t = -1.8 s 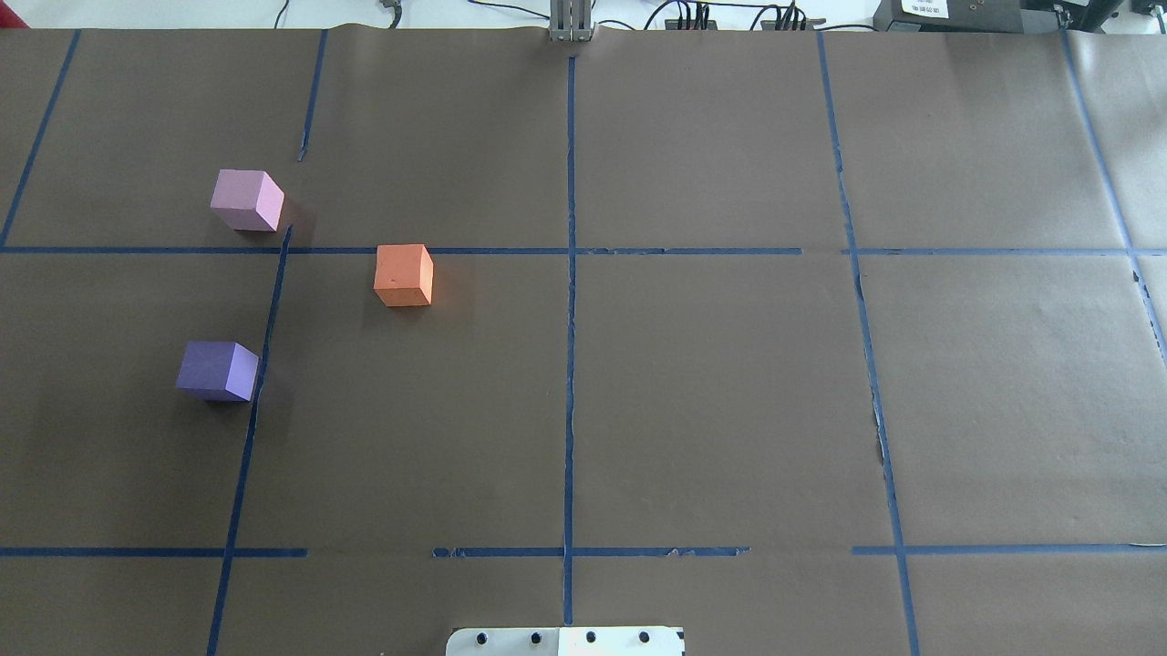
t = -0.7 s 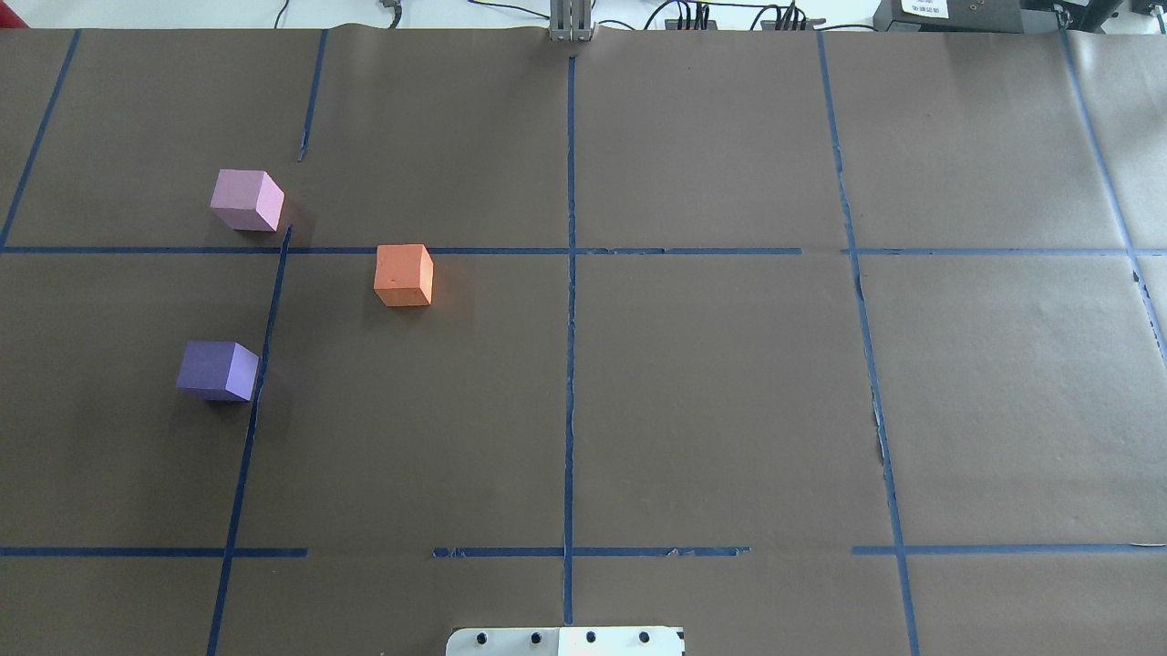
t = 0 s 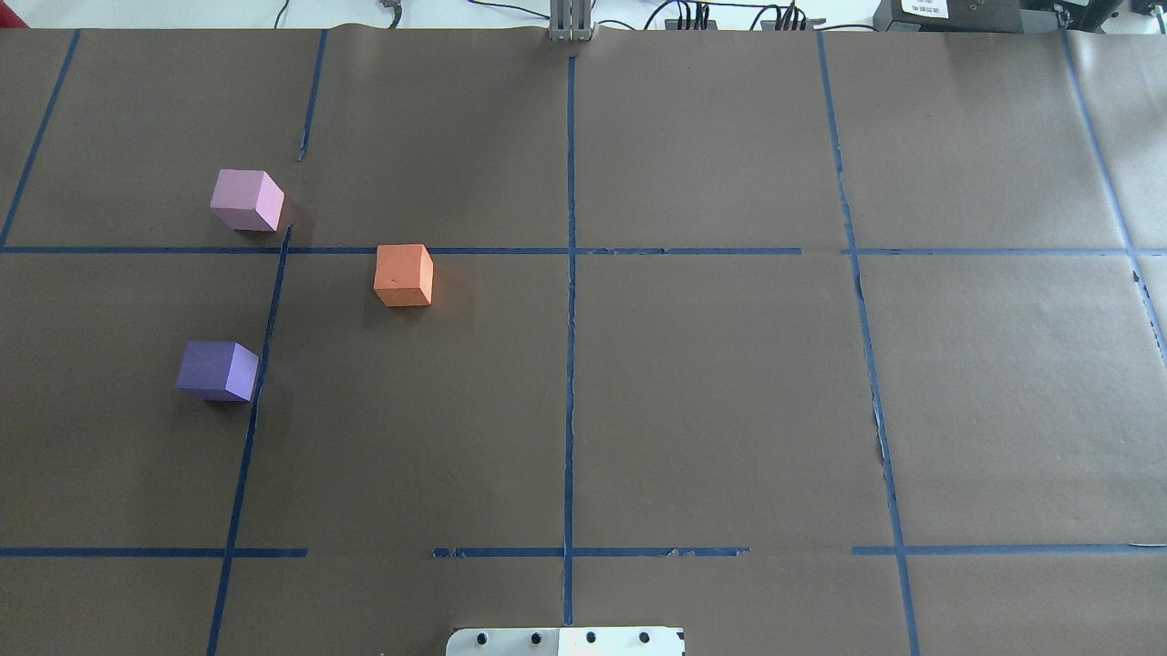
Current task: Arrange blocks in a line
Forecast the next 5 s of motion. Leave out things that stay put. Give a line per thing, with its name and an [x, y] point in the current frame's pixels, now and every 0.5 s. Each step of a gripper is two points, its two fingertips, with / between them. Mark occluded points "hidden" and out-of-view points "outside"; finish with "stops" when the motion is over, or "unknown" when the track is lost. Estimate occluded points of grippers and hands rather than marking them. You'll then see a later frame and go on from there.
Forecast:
orange block: [403, 275] [403, 275] [403, 275] [403, 275] [403, 275] [403, 275] [403, 275] [403, 275] [396, 269] [360, 235] [302, 210]
robot's left gripper: outside/[16, 134] [138, 158]/[210, 164] [271, 225]/[337, 230] [354, 277]/[420, 276] [344, 272]/[412, 271] [348, 266]/[416, 265] [358, 264]/[424, 263] [366, 270]/[430, 269] [376, 278]/[431, 278] [378, 261]/[417, 260] [266, 207]/[308, 208]

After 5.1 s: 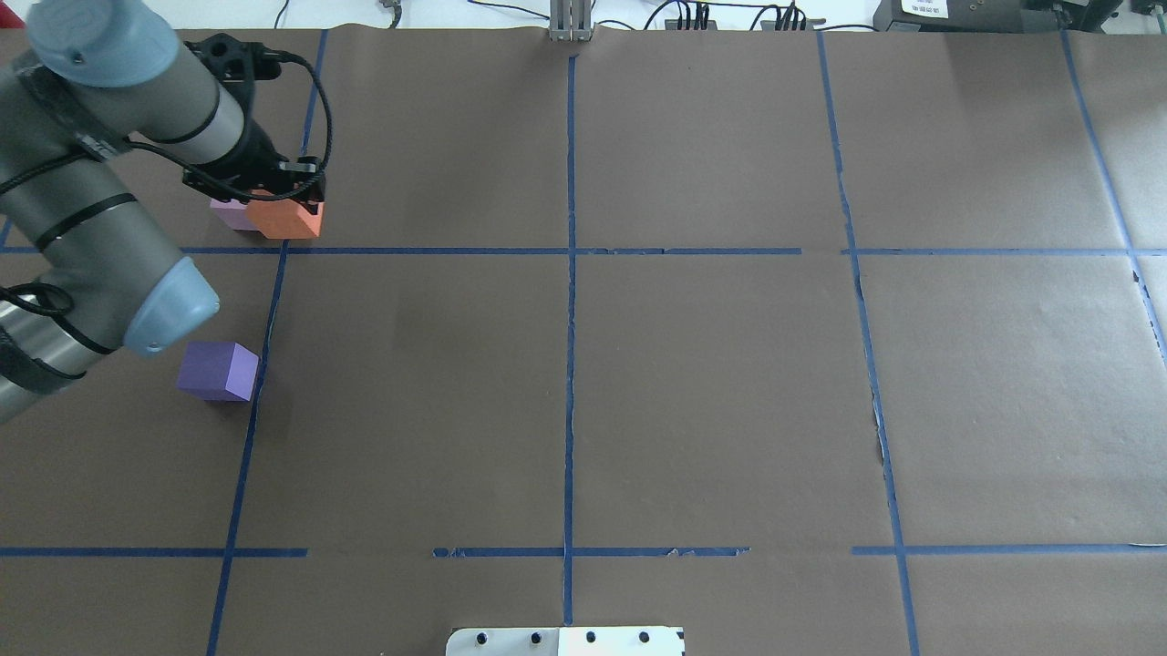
orange block: [284, 206] [223, 230] [206, 244] [223, 261] [236, 274] stops
robot's left gripper: [233, 208]/[276, 211] [186, 237]/[226, 240] [188, 245]/[226, 245] [212, 268]/[249, 269] [224, 280]/[260, 281] [221, 283]/[257, 284] [218, 285]/[256, 285] [207, 286]/[260, 286] [197, 276]/[261, 276] [154, 225]/[225, 225] [100, 182]/[177, 185]

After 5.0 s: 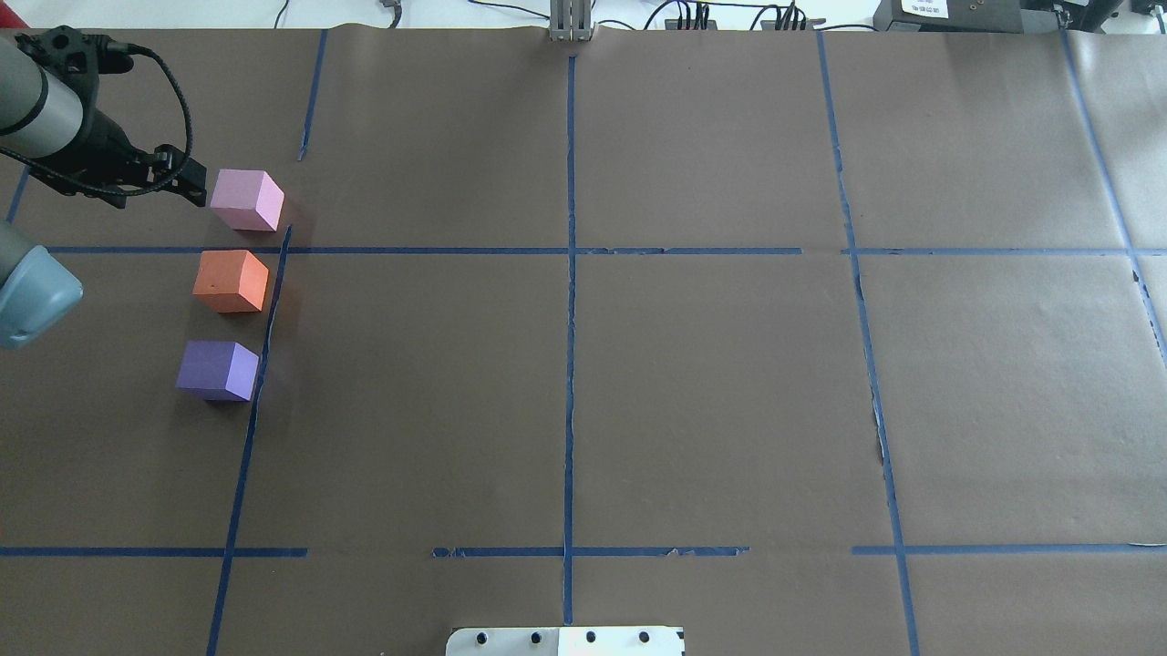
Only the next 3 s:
robot's left gripper: [104, 185]/[181, 188] outside/[7, 150] outside outside outside outside outside

